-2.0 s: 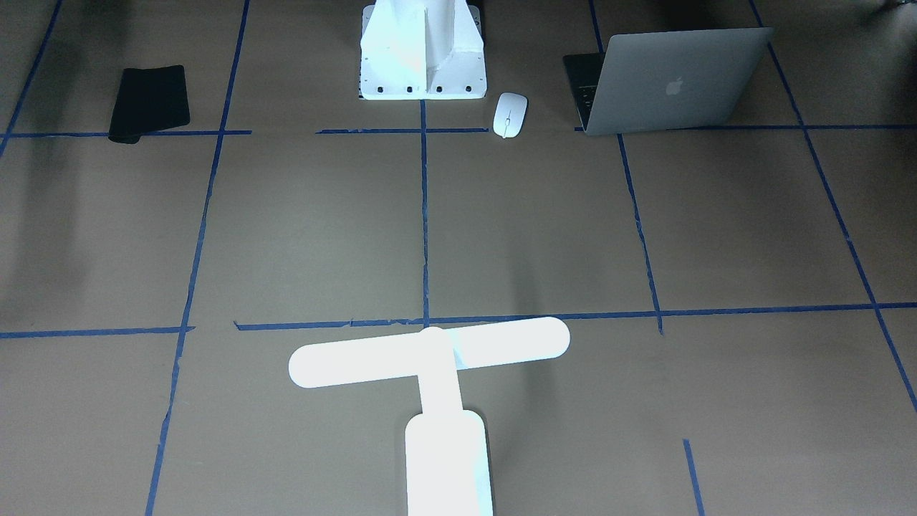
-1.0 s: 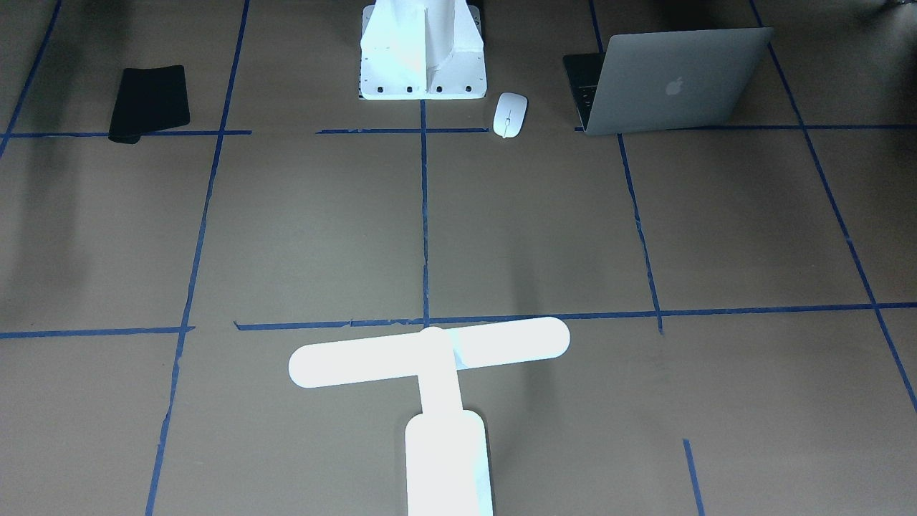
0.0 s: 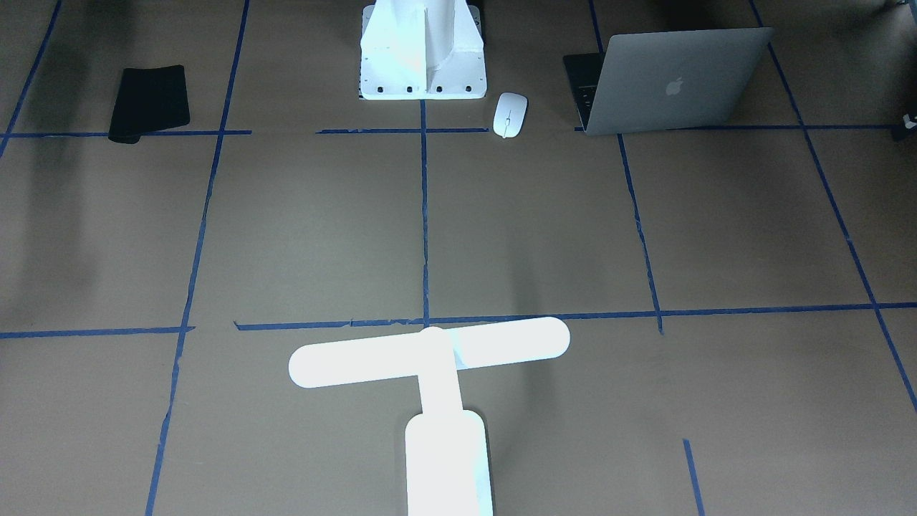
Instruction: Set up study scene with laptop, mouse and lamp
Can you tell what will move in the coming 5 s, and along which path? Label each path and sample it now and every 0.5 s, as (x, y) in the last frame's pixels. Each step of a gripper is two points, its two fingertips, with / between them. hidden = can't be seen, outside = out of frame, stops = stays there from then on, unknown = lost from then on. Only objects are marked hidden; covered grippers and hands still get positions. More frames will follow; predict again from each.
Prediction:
robot's left gripper: outside/(895, 139) (854, 141)/(805, 116) (798, 112)/(750, 81) (760, 90)/(716, 56) (738, 70)/(705, 31) (715, 63)/(689, 22) (710, 58)/(682, 18) (716, 56)/(680, 21) (730, 66)/(690, 34) (735, 67)/(697, 33) (731, 64)/(698, 26)

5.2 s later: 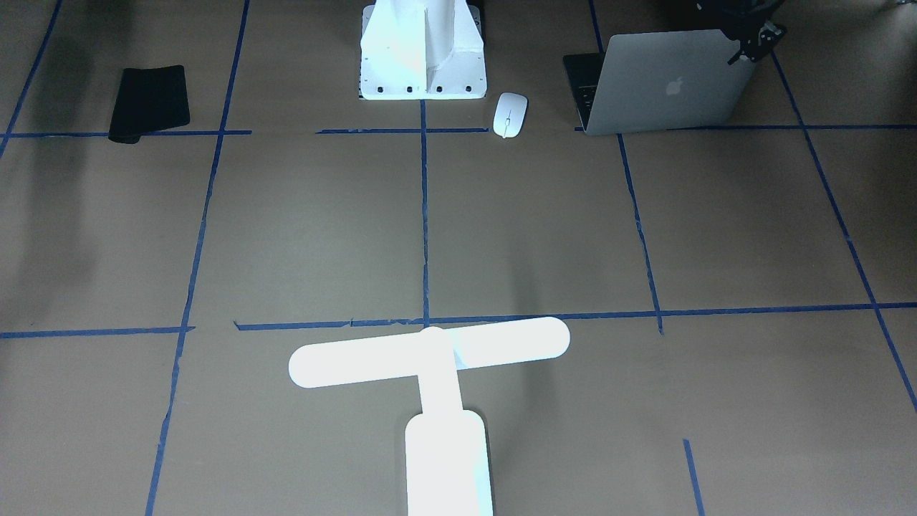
grey laptop: (663, 82) (663, 82) (663, 82) (659, 93) (652, 110) (646, 126) (627, 162) (585, 206) (534, 249) (509, 270) (497, 280)
robot's left gripper: (723, 61)/(692, 23) (708, 57)/(681, 20) (698, 56)/(680, 31) (693, 56)/(686, 47) (689, 69)/(686, 66) (681, 109)/(679, 106) (662, 152)/(661, 150) (603, 209)/(602, 207) (543, 263)/(543, 260) (514, 287)/(513, 284) (496, 308)/(495, 305)

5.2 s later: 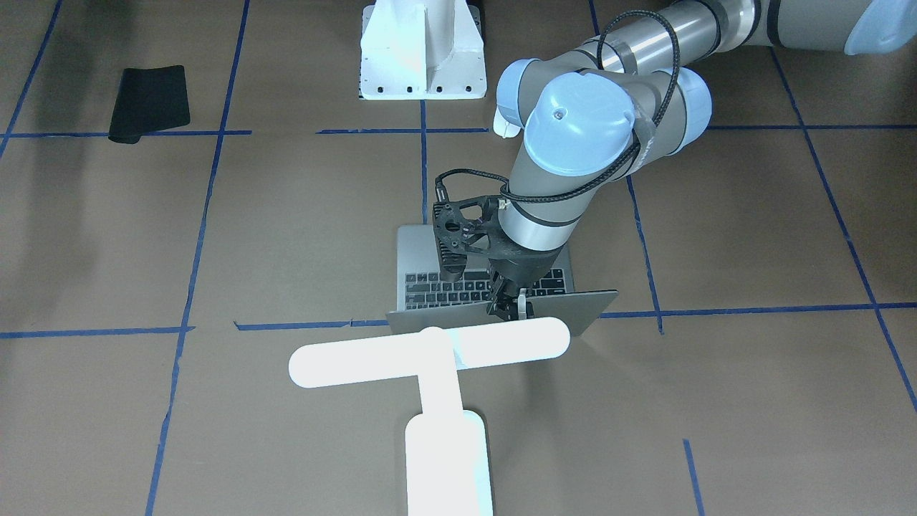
black mouse pad: (149, 102) (149, 102) (149, 102) (149, 102) (149, 102) (149, 102) (149, 102) (149, 102) (149, 102) (149, 102) (168, 107)
robot's left gripper: (495, 312)/(494, 309) (501, 321)/(495, 299) (528, 296)/(507, 241) (573, 264)/(537, 215) (615, 219)/(572, 177) (645, 186)/(598, 150) (642, 170)/(592, 138) (636, 154)/(586, 128) (636, 150)/(586, 127) stops
robot's right gripper: outside outside outside outside (42, 192)/outside (92, 157)/(47, 154) (120, 127)/(79, 122) (128, 127)/(87, 123) (137, 125)/(97, 122) (134, 125)/(110, 123) (131, 125)/(131, 125)

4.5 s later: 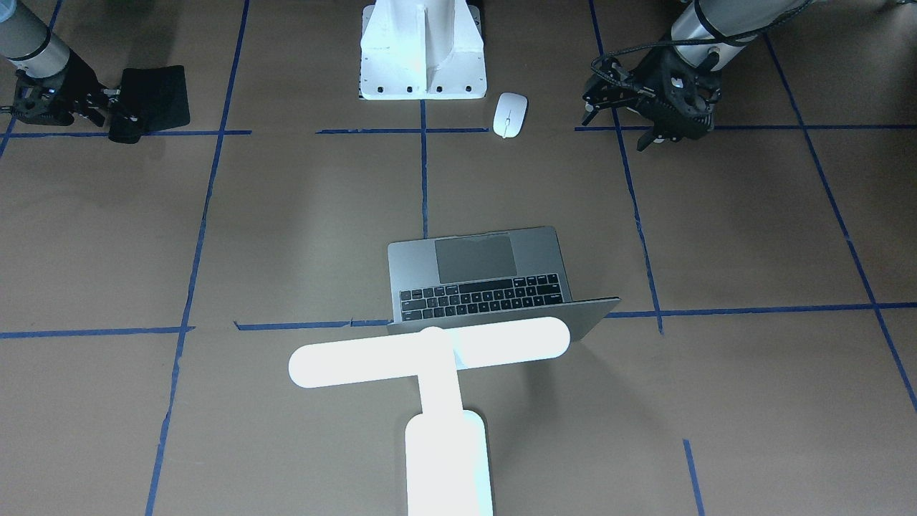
black mouse pad: (149, 102) (168, 107) (197, 140) (230, 187) (267, 254) (293, 307) stops
robot's left gripper: (637, 146)/(587, 122) (635, 143)/(585, 120) (607, 125)/(559, 106) (604, 122)/(555, 102) (601, 122)/(552, 103) (594, 116)/(546, 96) (580, 113)/(533, 92) (560, 108)/(516, 88) (542, 106)/(501, 89) (534, 111)/(495, 94) (529, 120)/(490, 104)
robot's right gripper: (134, 125)/(110, 123) (131, 125)/(131, 125) (165, 149)/(165, 149) (203, 218)/(203, 218) (239, 303)/(238, 303) (256, 331)/(255, 331) (269, 332)/(256, 330) (229, 329)/(186, 321) (146, 300)/(105, 297) (119, 247)/(77, 253) (115, 230)/(72, 238)

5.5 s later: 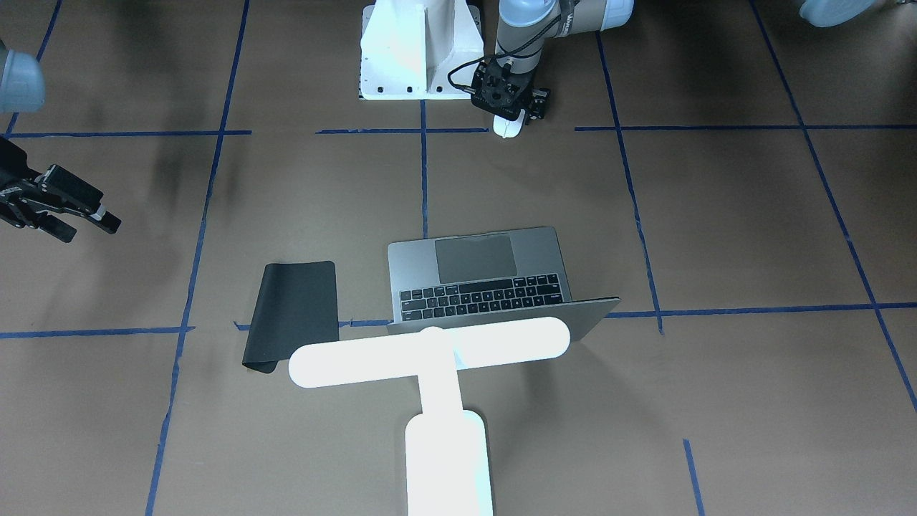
white computer mouse: (510, 115) (510, 115) (510, 115) (501, 114) (486, 113) (443, 143) (386, 188) (329, 233) (299, 266) (291, 286) (296, 294)
robot's left gripper: (525, 125)/(486, 109) (526, 126)/(488, 111) (526, 128)/(491, 114) (523, 128)/(493, 116) (507, 124)/(481, 112) (463, 145)/(434, 131) (410, 199)/(380, 186) (346, 248)/(313, 237) (310, 283)/(275, 273) (310, 303)/(275, 296) (316, 311)/(281, 304)
robot's right gripper: (115, 228)/(72, 236) (116, 225)/(73, 233) (118, 223)/(75, 232) (120, 220)/(78, 230) (119, 217)/(76, 227) (108, 217)/(66, 227) (91, 220)/(49, 227) (79, 223)/(38, 227) stops

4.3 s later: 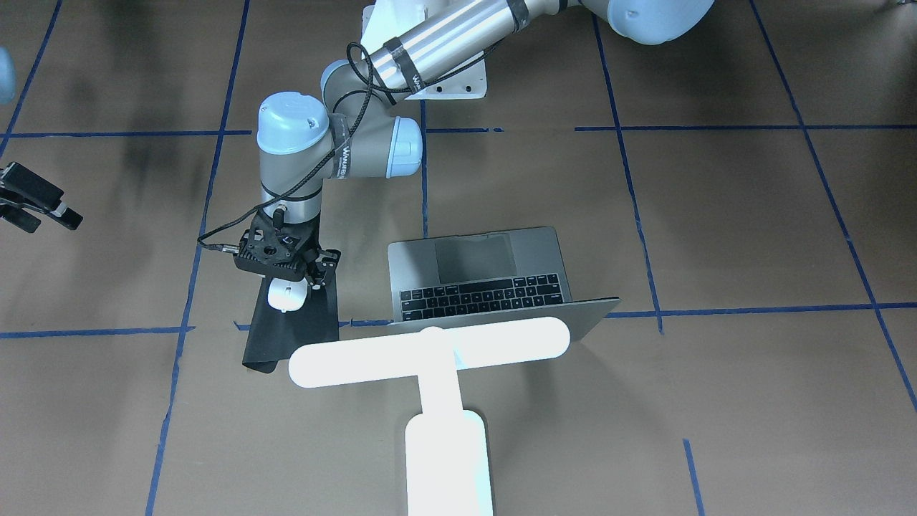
white computer mouse: (289, 284) (295, 292) (297, 298) (294, 302) stops
robot's left gripper: (308, 298)/(272, 290) (316, 310)/(281, 303) (310, 309)/(275, 302) (306, 308)/(270, 301) (306, 304)/(259, 295) (290, 298)/(233, 286) (270, 288)/(210, 274) (303, 257)/(243, 242) (359, 225)/(300, 207) (449, 208)/(395, 186) (594, 214)/(541, 189)
robot's right gripper: (75, 223)/(35, 226) (74, 220)/(34, 223) (75, 220)/(35, 222) (75, 219)/(35, 221) (74, 217)/(35, 219) (74, 214)/(35, 217) (72, 204)/(32, 208) (66, 194)/(27, 198) (60, 192)/(21, 196) (43, 192)/(4, 195) (3, 199)/outside

